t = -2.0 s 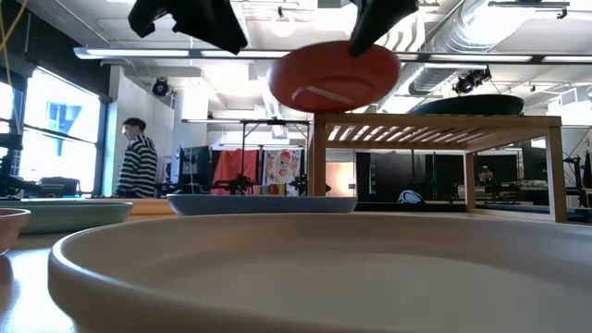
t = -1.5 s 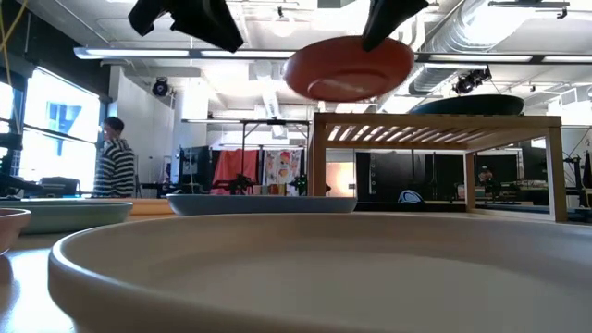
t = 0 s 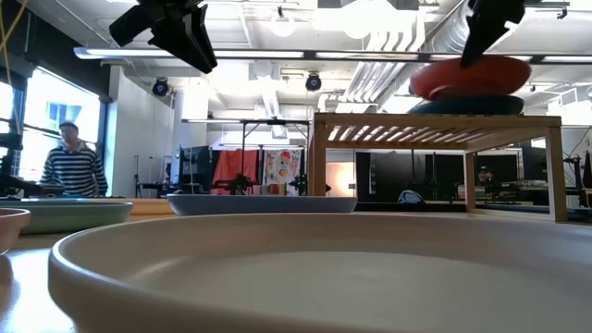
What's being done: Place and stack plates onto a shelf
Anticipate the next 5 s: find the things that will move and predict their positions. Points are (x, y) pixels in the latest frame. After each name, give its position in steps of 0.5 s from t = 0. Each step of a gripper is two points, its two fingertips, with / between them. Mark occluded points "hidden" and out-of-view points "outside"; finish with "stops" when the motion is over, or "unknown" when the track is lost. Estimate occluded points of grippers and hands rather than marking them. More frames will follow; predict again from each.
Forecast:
red plate: (470, 79) (468, 88) (467, 89) (466, 91) (465, 92) (467, 98) stops
robot's left gripper: (216, 66)/(212, 70) (216, 66)/(212, 70) (216, 66)/(212, 70) (216, 66)/(212, 70) (216, 66)/(212, 70) (216, 66)/(212, 70) (215, 68)/(210, 72) (193, 84)/(192, 84) (189, 103)/(191, 101) (200, 119)/(201, 118) (192, 156)/(193, 155)
robot's right gripper: (462, 69)/(462, 69) (457, 81)/(457, 81) (457, 85)/(457, 85) (452, 83)/(452, 83) (453, 84)/(454, 83) (453, 74)/(454, 74) (452, 74)/(452, 74) (426, 53)/(426, 56) (414, 30)/(414, 34) (416, 31)/(415, 36) (415, 41)/(415, 45)

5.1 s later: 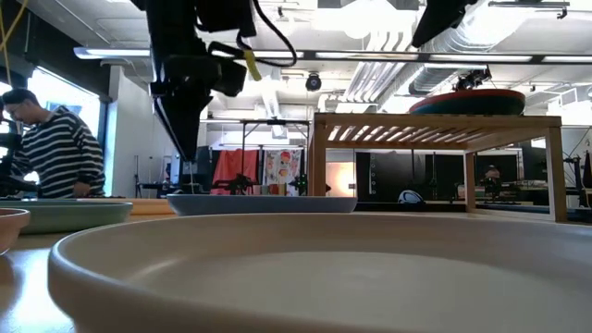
blue plate: (262, 205) (262, 205) (262, 205) (258, 204) (250, 202) (241, 200) (230, 198) (221, 175) (240, 119) (241, 80) (228, 68)
robot's left gripper: (190, 161)/(192, 160) (200, 177)/(204, 176) (201, 185)/(205, 185) (203, 184)/(207, 184) (202, 203)/(206, 204) (205, 215)/(208, 215) (214, 206)/(214, 206) (221, 157)/(221, 157) (229, 110)/(229, 110) (225, 104)/(225, 104) (213, 86)/(213, 86)
robot's right gripper: (415, 43)/(415, 47) (416, 61)/(415, 64) (417, 67)/(416, 70) (418, 66)/(416, 69) (423, 60)/(421, 63) (428, 53)/(426, 57) (428, 53)/(425, 57) (419, 47)/(415, 51) (391, 25)/(387, 29) outside outside

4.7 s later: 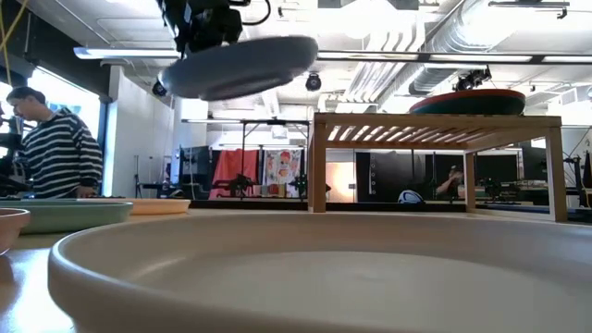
blue plate: (238, 68) (221, 68) (231, 70) (240, 73) (250, 58) (257, 47) (258, 45) (261, 45) (277, 56) (302, 80) (348, 66)
robot's left gripper: (222, 91)/(222, 91) (210, 91)/(210, 91) (215, 110)/(215, 110) (224, 104)/(224, 104) (237, 87)/(237, 87) (236, 84)/(236, 84) (236, 84)/(237, 83) (235, 87)/(238, 80) (239, 82)/(242, 74) (235, 68)/(238, 61) (226, 72)/(228, 65)
robot's right gripper: outside outside (311, 25)/(302, 26) (322, 29)/(313, 30) (329, 36)/(319, 37) (325, 43)/(324, 43) (326, 41)/(326, 41) (327, 46)/(327, 46) (335, 52)/(335, 52) (343, 57)/(343, 57) (371, 39)/(371, 39)

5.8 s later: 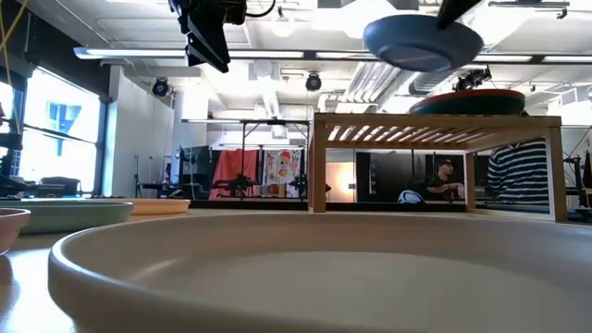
blue plate: (423, 43) (445, 72) (461, 88) (467, 92) stops
robot's left gripper: (226, 72)/(227, 65) (225, 72)/(226, 65) (225, 72)/(226, 65) (225, 72)/(226, 65) (225, 72)/(226, 65) (225, 72)/(226, 65) (225, 72)/(226, 65) (225, 72)/(226, 65) (229, 59)/(226, 52) (254, 12)/(247, 3) (248, 23)/(243, 14)
robot's right gripper: (438, 31)/(438, 31) (448, 68)/(448, 68) (457, 85)/(457, 85) (461, 89)/(461, 89) (461, 89)/(461, 89) (462, 90)/(462, 90) (463, 91)/(463, 89) (452, 78)/(453, 76) (449, 47)/(452, 53) (449, 38)/(454, 44) (470, 12)/(471, 23)

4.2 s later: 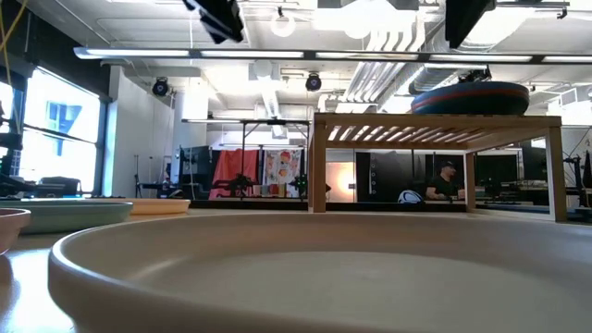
robot's left gripper: (241, 41)/(236, 32) (252, 8)/outside (239, 46)/(234, 38) (234, 52)/(229, 45) (234, 52)/(229, 45) (236, 56)/(231, 50) (238, 64)/(235, 59) stops
robot's right gripper: (450, 42)/(453, 48) (454, 31)/(459, 38) (491, 18)/(486, 28) (567, 58)/(544, 65) (542, 59)/(530, 61) (545, 60)/(534, 61) (555, 74)/(545, 80) (586, 126)/(571, 130) outside/(587, 180) outside outside

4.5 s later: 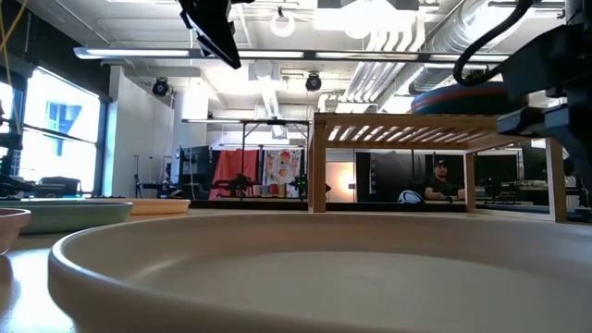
pink plate: hidden hidden hidden (576, 184) (541, 139) (504, 91) (466, 38) (458, 16) (476, 39) (479, 58) (475, 66)
robot's right gripper: outside outside outside outside (549, 115)/(549, 115) (505, 79)/(505, 79) (478, 19)/(478, 19) (494, 10)/(494, 10) (529, 30)/(529, 30) (531, 63)/(531, 63) (522, 73)/(522, 73)

